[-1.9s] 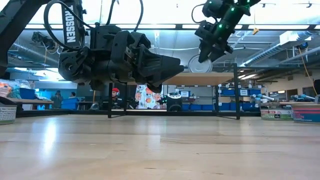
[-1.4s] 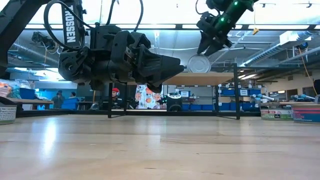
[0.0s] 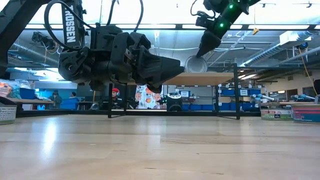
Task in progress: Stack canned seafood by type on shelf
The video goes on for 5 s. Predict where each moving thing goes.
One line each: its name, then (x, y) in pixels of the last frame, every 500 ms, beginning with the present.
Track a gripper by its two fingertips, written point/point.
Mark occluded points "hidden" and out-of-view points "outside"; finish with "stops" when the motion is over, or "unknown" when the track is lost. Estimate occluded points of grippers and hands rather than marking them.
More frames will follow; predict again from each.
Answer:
green and white tuna can: (195, 66) (193, 69) (191, 72) (190, 73) (190, 73) (190, 73) (190, 72) (195, 71) (205, 70) (213, 70) (214, 70)
robot's left gripper: (183, 69)/(180, 63) (183, 68)/(179, 62) (183, 68)/(179, 62) (183, 68)/(179, 62) (183, 68)/(179, 61) (183, 67)/(179, 61) (183, 67)/(179, 61) (183, 64)/(183, 64) (183, 71)/(183, 71) (178, 66)/(178, 66) (174, 71)/(174, 71)
robot's right gripper: (196, 57)/(198, 55) (196, 58)/(196, 57) (194, 64)/(194, 64) (181, 64)/(181, 64) (182, 68)/(183, 68) (186, 65)/(186, 65) (187, 69)/(187, 69) (195, 69)/(196, 69) (210, 67)/(210, 67) (217, 67)/(217, 67) (218, 67)/(218, 67)

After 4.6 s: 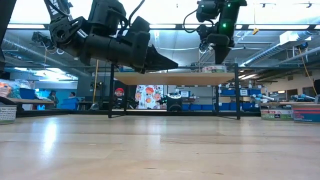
blue and pink salmon can: (312, 114) (312, 114) (312, 114) (312, 114) (312, 114) (312, 114) (312, 114) (312, 114) (310, 113) (301, 113) (297, 114)
robot's left gripper: (178, 66)/(178, 66) (172, 68)/(172, 68) (170, 64)/(170, 64) (175, 49)/(175, 49) (177, 42)/(177, 42) (177, 42)/(177, 42) (177, 42)/(177, 42) (176, 43)/(176, 43) (176, 43)/(176, 43) (176, 44)/(176, 44) (176, 46)/(176, 46)
robot's right gripper: (218, 67)/(218, 67) (218, 67)/(218, 67) (219, 57)/(219, 57) (249, 44)/(249, 44) (304, 81)/(304, 81) (310, 99)/(312, 98) (303, 104)/(305, 103) (303, 104)/(304, 103) (302, 105)/(304, 104) (274, 97)/(276, 98) (298, 95)/(297, 95)

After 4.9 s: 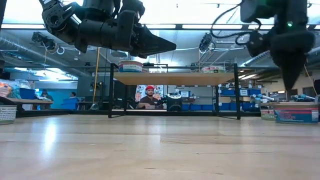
blue and pink salmon can: (297, 114) (297, 114) (293, 114) (259, 106) (240, 105) (238, 113) (238, 114) (238, 114) (237, 114) (233, 114) (220, 111)
robot's left gripper: (176, 46)/(176, 46) (176, 46)/(176, 46) (176, 46)/(176, 46) (172, 62)/(172, 62) (170, 65)/(169, 64) (171, 65)/(169, 63) (170, 69)/(168, 66) (173, 72)/(172, 70) (174, 71)/(172, 68) (173, 73)/(172, 70) (175, 68)/(174, 66)
robot's right gripper: (290, 90)/(290, 90) (307, 107)/(305, 106) (299, 104)/(298, 104) (265, 88)/(265, 88) (238, 78)/(238, 79) (242, 80)/(242, 82) (240, 99)/(243, 101) (240, 102)/(243, 104) (239, 101)/(242, 104) (233, 105)/(233, 105) (222, 97)/(222, 97)

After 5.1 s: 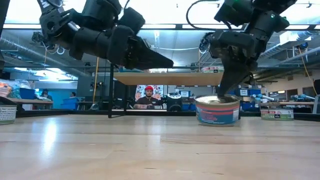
blue and pink salmon can: (218, 111) (200, 107) (197, 113) (197, 113) (197, 113) (193, 113) (195, 113) (195, 113) (195, 113) (192, 113) (188, 113)
robot's left gripper: (173, 64)/(173, 63) (142, 38)/(141, 35) (144, 51)/(142, 49) (154, 67)/(152, 65) (155, 65)/(152, 63) (154, 66)/(152, 64) (154, 74)/(153, 69) (173, 77)/(171, 77) (188, 96)/(184, 100) (186, 106)/(183, 109) (182, 108)/(182, 108)
robot's right gripper: (219, 94)/(219, 94) (190, 55)/(190, 55) (202, 77)/(201, 80) (193, 88)/(197, 90) (191, 96)/(197, 98) (190, 104)/(195, 105) (205, 81)/(206, 84) (218, 102)/(218, 101) (232, 87)/(232, 87) (226, 77)/(226, 77) (225, 76)/(225, 76)

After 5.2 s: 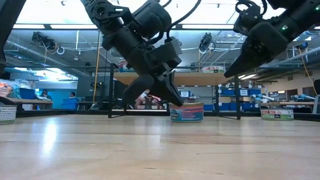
blue and pink salmon can: (186, 112) (178, 102) (173, 101) (175, 105) (177, 105) (178, 105) (179, 105) (179, 103) (170, 59) (166, 58) (165, 64)
robot's left gripper: (181, 107)/(181, 107) (177, 79)/(177, 79) (174, 49)/(174, 49) (167, 84)/(166, 85) (174, 86)/(174, 90) (176, 86)/(176, 91) (178, 91)/(177, 98) (176, 96)/(173, 102) (169, 50)/(170, 58) (157, 55)/(158, 64) (162, 58)/(163, 68)
robot's right gripper: (225, 76)/(225, 76) (225, 75)/(225, 75) (225, 75)/(225, 75) (224, 73)/(224, 73) (225, 73)/(225, 73) (224, 73)/(224, 73) stops

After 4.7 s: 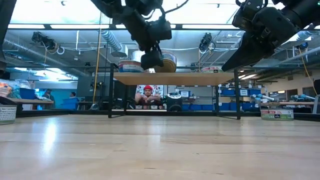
blue and pink salmon can: (165, 63) (165, 64) (166, 66) (166, 68) (166, 68) (166, 68) (164, 69) (160, 70) stops
robot's left gripper: (162, 57)/(162, 65) (160, 59)/(161, 70) (159, 55)/(159, 66) (154, 55)/(155, 62) (155, 51)/(157, 52) (143, 32)/(140, 28) stops
robot's right gripper: (223, 69)/(223, 70) (224, 70)/(224, 70) (224, 70)/(224, 70) (222, 70)/(222, 71) (197, 60)/(197, 60) (174, 62)/(174, 62) (172, 69)/(172, 69) (169, 74)/(169, 74) (164, 68)/(164, 68) (155, 60)/(156, 60) (155, 73)/(155, 73)

